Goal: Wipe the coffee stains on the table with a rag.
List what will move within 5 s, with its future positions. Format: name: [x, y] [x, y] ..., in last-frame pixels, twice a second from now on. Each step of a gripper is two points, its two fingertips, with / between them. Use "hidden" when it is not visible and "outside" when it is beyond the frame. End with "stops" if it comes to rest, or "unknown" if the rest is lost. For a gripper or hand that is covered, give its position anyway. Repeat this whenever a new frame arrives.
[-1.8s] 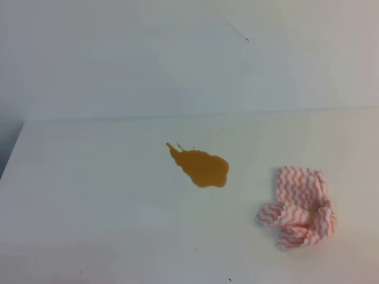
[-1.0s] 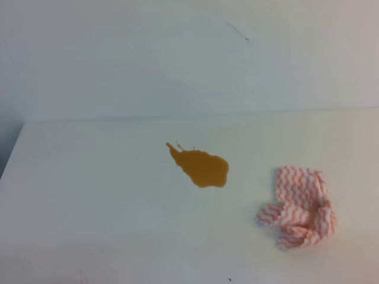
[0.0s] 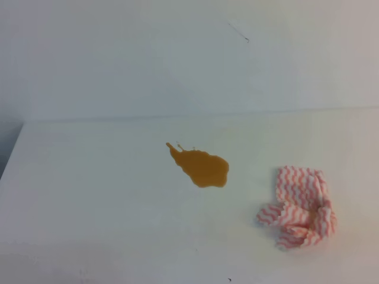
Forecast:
pink and white striped rag: [301, 208] [301, 208] [301, 208] [301, 208] [301, 208] [301, 208] [301, 207] [284, 187] [254, 161] [238, 166] [223, 171]
robot's right gripper: outside outside outside outside [326, 178]/[326, 178] [303, 193]/[319, 187] [287, 213]/[308, 201] [284, 186]/[286, 185] [231, 147]/[232, 146] [197, 150]/[198, 150] [199, 181]/[200, 180]

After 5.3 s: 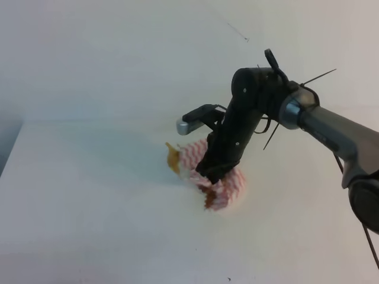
pink and white striped rag: [213, 175] [187, 175] [160, 176] [167, 167] [176, 162] [162, 166] [182, 156] [180, 155] [177, 151] [207, 155] [237, 159]
robot's right gripper: [210, 178]/[211, 177] [190, 150]/[191, 149] [161, 146]/[161, 145] [184, 147]/[185, 146] [187, 153]/[188, 152] [185, 156]/[186, 155] [191, 146]/[202, 136] [174, 158]/[194, 144] [181, 163]/[185, 160] [202, 203]/[204, 202] [239, 182]/[240, 180]

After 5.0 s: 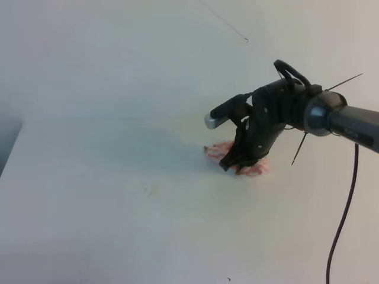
pink and white striped rag: [237, 159] [179, 162] [161, 209] [251, 222] [291, 212] [283, 192] [284, 196] [284, 200] stops
robot's right gripper: [239, 182]/[240, 180] [192, 183]/[194, 182] [172, 223]/[173, 221] [247, 221]/[249, 219] [297, 213]/[301, 210] [270, 176]/[296, 162] [313, 82]/[340, 68] outside outside outside outside

